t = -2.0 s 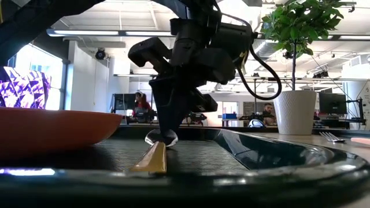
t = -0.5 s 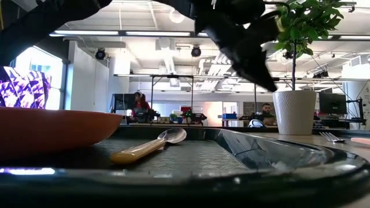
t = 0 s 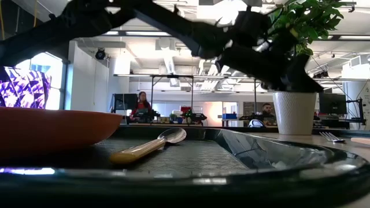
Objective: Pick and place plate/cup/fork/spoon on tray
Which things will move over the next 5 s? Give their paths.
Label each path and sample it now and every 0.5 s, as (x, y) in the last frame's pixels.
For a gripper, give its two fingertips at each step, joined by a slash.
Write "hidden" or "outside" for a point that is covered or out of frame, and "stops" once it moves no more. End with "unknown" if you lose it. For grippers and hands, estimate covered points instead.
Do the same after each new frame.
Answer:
robot's left gripper: (314, 90)/(321, 89) (307, 109)/(318, 109) (308, 105)/(318, 106) (308, 97)/(317, 97) (301, 105)/(310, 106) (284, 105)/(292, 107) (262, 118)/(268, 121) (269, 108)/(275, 111) (260, 83)/(265, 86) (225, 52)/(228, 53) (179, 25)/(181, 24)
robot's right gripper: outside outside outside outside (353, 122)/(353, 122) (334, 119)/(335, 118) (344, 144)/(353, 140) (336, 129)/(343, 129) (349, 130)/(357, 130) (354, 130)/(361, 130) (358, 141)/(367, 142)

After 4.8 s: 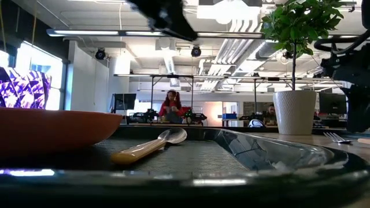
fork with pink handle: (357, 140) (354, 140) (350, 140) (340, 133) (315, 118) (286, 109) (269, 110) (266, 116) (262, 103) (253, 92) (240, 89)
robot's left gripper: (198, 39)/(200, 39) outside outside (114, 2)/outside (123, 26)/(125, 25) (163, 29)/(164, 26) (165, 48)/(168, 46) (176, 61)/(179, 59) (180, 54)/(183, 52) (176, 62)/(178, 62) (167, 69)/(170, 70)
robot's right gripper: (352, 134)/(360, 135) (355, 142)/(365, 143) (359, 151)/(364, 151) (346, 143)/(347, 143) (276, 107)/(277, 108) (263, 101)/(264, 102) (233, 97)/(233, 97) (242, 95)/(243, 96) (244, 91)/(245, 93) (215, 68)/(216, 69) (215, 92)/(217, 95)

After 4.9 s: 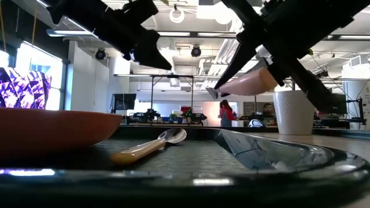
fork with pink handle: (244, 84) (223, 107) (201, 129) (184, 147) stops
robot's left gripper: (170, 66)/(172, 67) (161, 73)/(163, 75) (160, 75)/(162, 78) (160, 76)/(162, 78) (175, 79)/(176, 81) (191, 10)/(191, 8) outside outside outside outside (103, 14)/(102, 10)
robot's right gripper: (215, 88)/(218, 90) (207, 116)/(210, 118) (203, 116)/(215, 126) (225, 94)/(244, 106) (243, 74)/(257, 78) (222, 35)/(230, 37) outside outside outside outside outside

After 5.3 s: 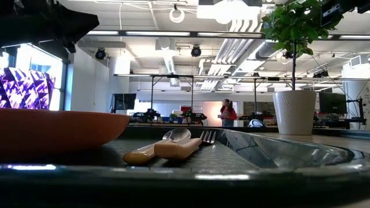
robot's left gripper: (99, 20)/(98, 16) (98, 24)/(96, 20) (98, 25)/(95, 21) (92, 18)/(90, 14) (95, 30)/(93, 27) (93, 42)/(93, 42) (97, 53)/(97, 53) (96, 34)/(96, 34) (97, 33)/(97, 33) (97, 49)/(97, 49) (97, 49)/(97, 49)
robot's right gripper: outside (309, 17)/(309, 17) (310, 21)/(309, 21) (317, 19)/(316, 20) (312, 25)/(311, 26) (305, 41)/(304, 42) (302, 43)/(301, 44) stops

